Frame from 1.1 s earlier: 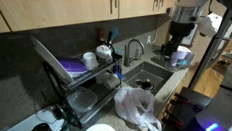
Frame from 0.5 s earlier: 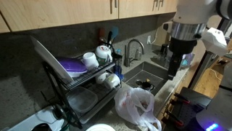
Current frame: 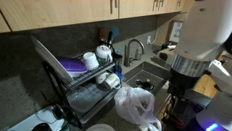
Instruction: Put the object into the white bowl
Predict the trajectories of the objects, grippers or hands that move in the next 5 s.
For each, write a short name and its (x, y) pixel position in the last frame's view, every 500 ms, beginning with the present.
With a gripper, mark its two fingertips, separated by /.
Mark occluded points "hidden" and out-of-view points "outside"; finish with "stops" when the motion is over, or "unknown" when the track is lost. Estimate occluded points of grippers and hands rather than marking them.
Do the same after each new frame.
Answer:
gripper: (169, 94)/(171, 112) (165, 101)/(171, 122) (166, 110)/outside outside outside outside outside outside outside outside outside

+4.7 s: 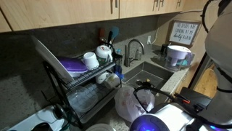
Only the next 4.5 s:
gripper: outside outside outside outside outside outside outside outside outside (108, 130)/outside

